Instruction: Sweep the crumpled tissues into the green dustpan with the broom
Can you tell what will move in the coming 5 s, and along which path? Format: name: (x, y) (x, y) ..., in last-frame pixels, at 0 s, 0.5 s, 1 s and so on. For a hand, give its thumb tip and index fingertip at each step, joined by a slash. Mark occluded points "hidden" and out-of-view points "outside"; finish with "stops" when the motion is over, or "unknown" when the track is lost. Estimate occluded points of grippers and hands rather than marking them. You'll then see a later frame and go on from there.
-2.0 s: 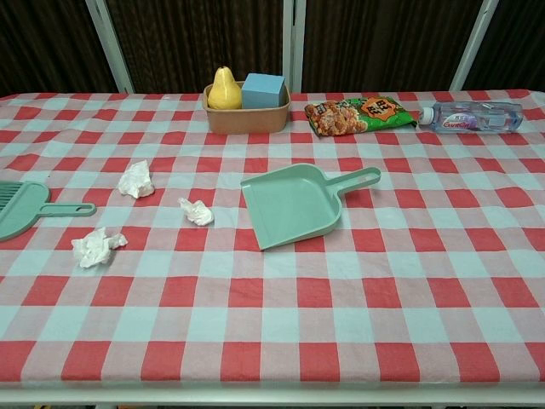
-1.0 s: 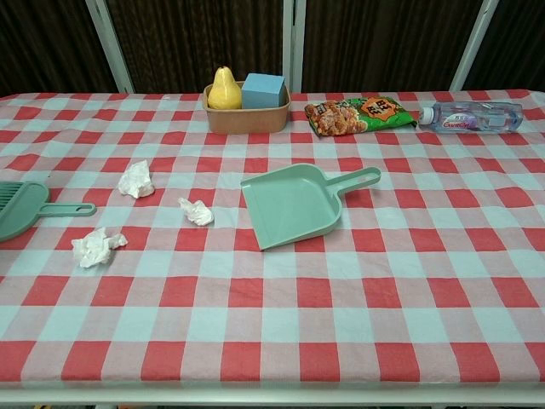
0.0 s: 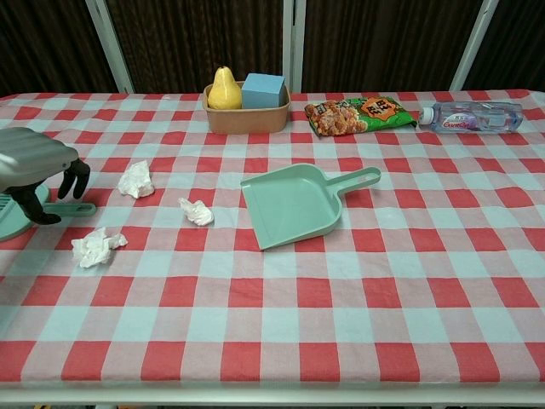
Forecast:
green hand broom: (21, 210) (21, 210) (20, 210) (20, 199) (15, 170) (4, 165) (2, 166) (2, 169) (6, 170) (52, 164) (110, 163)
green dustpan: (301, 203) (301, 203) (301, 203) (301, 203) (301, 203) (301, 203) (301, 203) (300, 201) (293, 194) (294, 188) (286, 191)
left: (60, 219)/(77, 198) (60, 219)/(75, 199) (58, 221)/(70, 204) (58, 203)/(66, 186) (51, 159)/(47, 144) (36, 154)/(32, 138) (32, 157)/(28, 141) (32, 161)/(27, 145) (35, 164)/(28, 149) (79, 147)/(74, 133) (133, 143)/(129, 132)
right: outside outside outside outside (532, 151)/(503, 117) (408, 174)/(377, 147) (370, 191)/(343, 167) (356, 192)/(335, 172) (348, 183)/(333, 166) (349, 177)/(336, 161) (341, 179)/(329, 164)

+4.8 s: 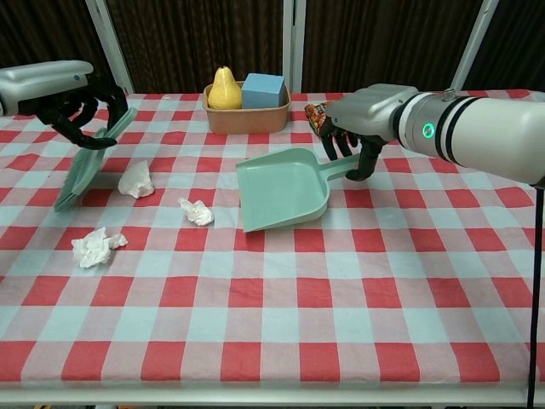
green hand broom: (91, 160) (138, 166) (184, 164) (200, 153) (139, 158) (52, 176) (100, 192) (162, 176) (209, 165) (244, 159) (191, 138)
green dustpan: (291, 187) (278, 196) (263, 197) (249, 199) (247, 201) (252, 204) (248, 209) (244, 213) (241, 208) (238, 210) (254, 204)
crumpled white tissue: (136, 180) (141, 180) (185, 187) (218, 193) (232, 196) (236, 199) (232, 204) (227, 208) (244, 199) (255, 202) (261, 192)
small crumpled white tissue: (197, 212) (197, 212) (200, 214) (212, 217) (223, 221) (228, 223) (224, 229) (221, 233) (241, 224) (255, 222) (266, 216)
crumpled white tissue: (98, 247) (98, 247) (98, 247) (98, 247) (96, 247) (94, 246) (116, 242) (171, 223) (220, 212) (245, 210) (231, 206)
left: (116, 141)/(112, 130) (159, 146)/(156, 135) (202, 139)/(199, 129) (216, 123)/(215, 112) (154, 128)/(155, 116) (67, 144)/(66, 131) (114, 158)/(111, 145) (175, 142)/(170, 131) (222, 127)/(218, 117) (255, 120)/(250, 110) (203, 103)/(197, 92)
right: (347, 176)/(334, 160) (333, 184)/(321, 169) (318, 190)/(308, 174) (304, 193)/(294, 177) (301, 193)/(291, 178) (306, 193)/(295, 178) (302, 199)/(290, 183) (298, 201)/(286, 186) (295, 199)/(284, 183) (292, 199)/(283, 183) (307, 194)/(297, 179)

